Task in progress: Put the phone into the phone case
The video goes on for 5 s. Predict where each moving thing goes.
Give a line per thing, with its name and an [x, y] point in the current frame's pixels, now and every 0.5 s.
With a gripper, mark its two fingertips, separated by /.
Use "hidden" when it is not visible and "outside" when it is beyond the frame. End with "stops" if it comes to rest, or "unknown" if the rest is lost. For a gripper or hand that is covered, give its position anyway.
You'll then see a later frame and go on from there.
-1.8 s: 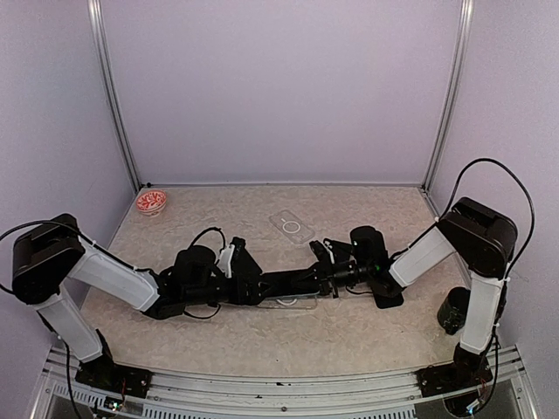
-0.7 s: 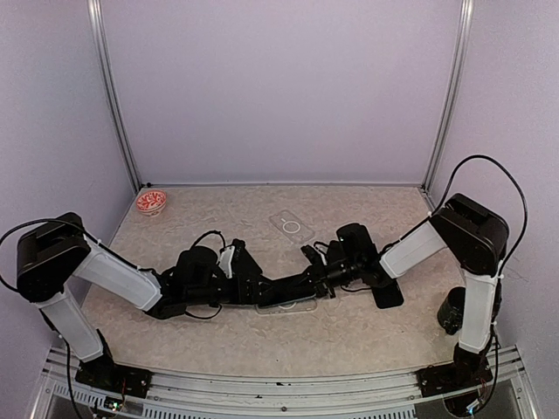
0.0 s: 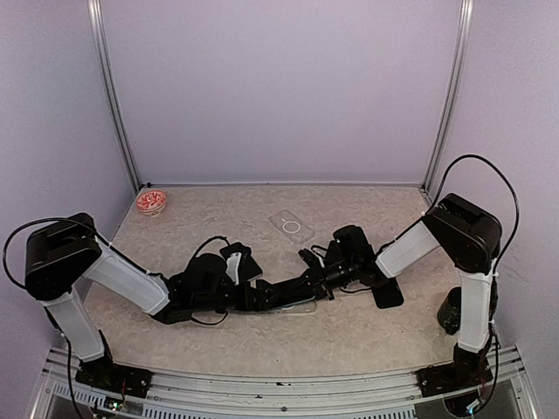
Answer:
robot's left gripper: [257, 293]/[281, 293] [252, 297]/[278, 296] [256, 301]/[282, 300] [257, 301]/[282, 299] [258, 301]/[282, 298] [258, 303]/[282, 300] [261, 302]/[282, 300] [263, 305]/[279, 304] [262, 302]/[277, 301] [262, 306]/[274, 305] [263, 305]/[271, 304]

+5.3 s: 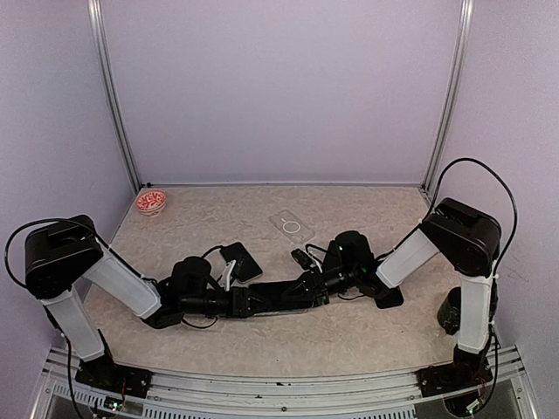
black phone A: [280, 296] [281, 294] [280, 287] [274, 281] [273, 277] [274, 275] [278, 278] [281, 280] [279, 283] [278, 288] [278, 291]
clear phone case: [279, 301] [279, 298] [279, 289] [274, 281] [273, 277] [274, 275] [278, 278] [281, 280] [279, 283] [278, 288] [278, 291]
robot's left gripper: [265, 304]/[271, 303] [267, 302]/[270, 301] [266, 294]/[269, 294] [261, 285]/[263, 285] [256, 275]/[258, 276] [258, 279]/[259, 280] [262, 281]/[262, 282] [264, 282]/[264, 283] stops
robot's right gripper: [282, 298]/[285, 302] [282, 297]/[285, 301] [282, 290]/[286, 294] [290, 287]/[297, 291] [303, 277]/[309, 278] [310, 284]/[309, 282] [315, 288]/[308, 285] [315, 289]/[310, 287] [311, 290]/[310, 290] [308, 296]/[307, 295] [307, 296]/[306, 293]

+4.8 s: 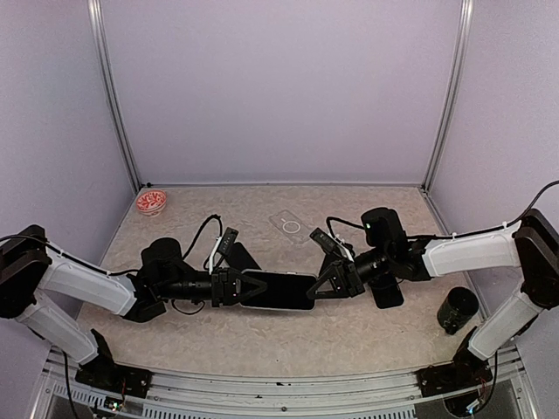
black phone A: [278, 291] [277, 292] [277, 293] [273, 290] [265, 285] [261, 280] [260, 279] [262, 283] [266, 292] [271, 302] [273, 311]
clear phone case: [278, 291] [277, 292] [277, 293] [273, 290] [265, 285] [261, 280] [260, 279] [262, 283] [266, 292] [271, 302] [273, 311]
robot's left gripper: [265, 284]/[265, 285] [264, 286]/[265, 287] [265, 288]/[265, 289] [264, 288]/[265, 289] [252, 281]/[253, 282] [248, 277]/[248, 278] [246, 275]/[247, 276] [247, 281]/[247, 282] [253, 286]/[254, 288] [260, 295]/[261, 297] [265, 309]/[266, 311]
robot's right gripper: [307, 295]/[307, 295] [306, 294]/[305, 290] [304, 288]/[304, 288] [304, 288]/[304, 284] [301, 284]/[301, 280] [293, 290]/[292, 288] [291, 293]/[290, 293] [291, 290]/[292, 284] [299, 290]/[306, 264] [301, 300]/[303, 278] [296, 315]/[294, 306]

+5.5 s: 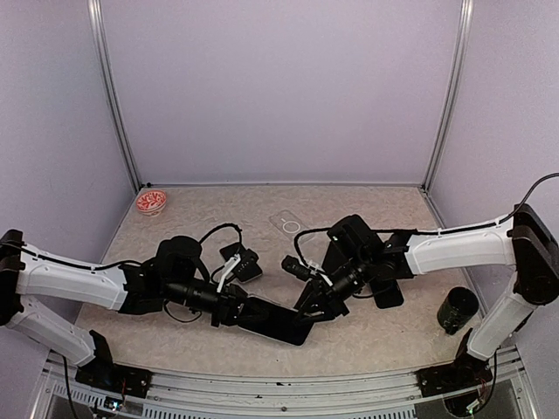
black phone A: [275, 320] [276, 314] [276, 283] [274, 267] [271, 255] [271, 250] [260, 240] [230, 214] [211, 206] [200, 209] [192, 213]
clear phone case: [275, 320] [276, 314] [276, 283] [274, 267] [271, 255] [271, 250] [260, 240] [230, 214] [211, 206] [200, 209] [192, 213]
robot's left gripper: [266, 312]/[267, 315] [264, 300]/[268, 307] [233, 266]/[241, 280] [244, 267]/[253, 276] [259, 259]/[266, 264] [263, 255]/[264, 256] [256, 250]/[257, 250] [217, 212]/[218, 211] [202, 205]/[204, 204] [188, 204]/[191, 202] [186, 216]/[189, 214]
robot's right gripper: [294, 323]/[293, 317] [293, 325]/[293, 323] [292, 288]/[293, 286] [293, 260]/[293, 259] [286, 261]/[286, 260] [286, 261]/[286, 260] [282, 266]/[290, 258] [286, 268]/[296, 258] [299, 272]/[308, 260] [303, 279]/[312, 266] [303, 282]/[311, 269]

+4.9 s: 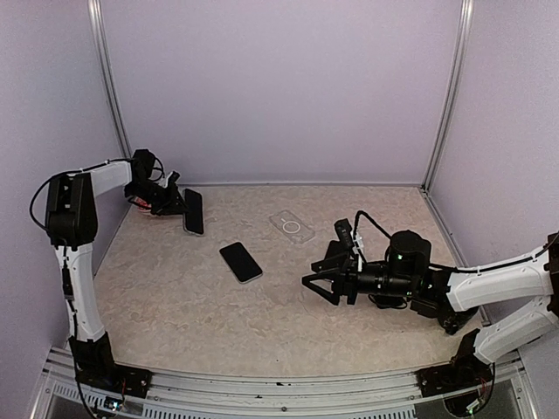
black phone A: [193, 212] [190, 218] [189, 221] stops
clear phone case: [193, 212] [190, 218] [189, 222] stops
robot's left gripper: [187, 212]/[189, 210] [184, 217]/[188, 216] [178, 218]/[184, 215] [179, 220]/[185, 217] [179, 219]/[188, 214] [175, 204]/[198, 195] [186, 183]/[214, 180] [168, 173]/[203, 172] [163, 209]/[197, 204] [161, 229]/[194, 221] [168, 235]/[199, 226]
robot's right gripper: [303, 281]/[312, 268] [301, 286]/[310, 273] [300, 287]/[309, 274] [300, 288]/[309, 275] [299, 290]/[308, 278] [298, 285]/[316, 269] [308, 263]/[336, 253] [315, 255]/[348, 252] [327, 251]/[361, 251] [327, 261]/[361, 262] [323, 263]/[356, 267]

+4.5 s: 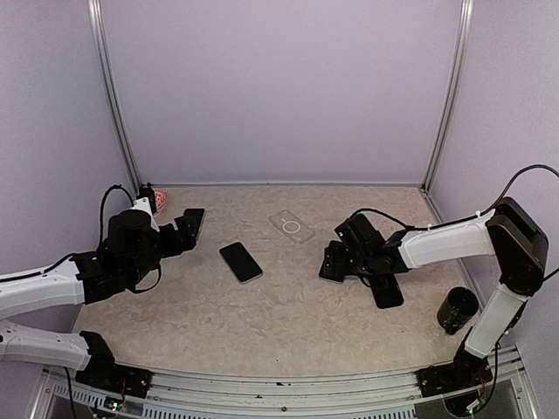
black phone B: [335, 261] [335, 261] [335, 261] [335, 261] [334, 260] [320, 266] [310, 271] [306, 274] [306, 274] [313, 274] [302, 267]
robot's left gripper: [162, 229]/[194, 220] [168, 235]/[199, 226] [170, 233]/[200, 224] [169, 237]/[200, 229] [168, 238]/[198, 230] [170, 238]/[199, 230] [171, 237]/[200, 229] [172, 237]/[201, 229] [172, 238]/[201, 230] [188, 243]/[217, 239] [215, 247]/[240, 248]
robot's right gripper: [327, 261]/[360, 262] [324, 263]/[357, 267] [322, 259]/[355, 264] [320, 256]/[352, 262] [324, 257]/[349, 260] [310, 264]/[331, 262] [295, 273]/[321, 264] [292, 278]/[318, 268] [294, 277]/[317, 268] [302, 278]/[323, 266] [293, 278]/[313, 261]

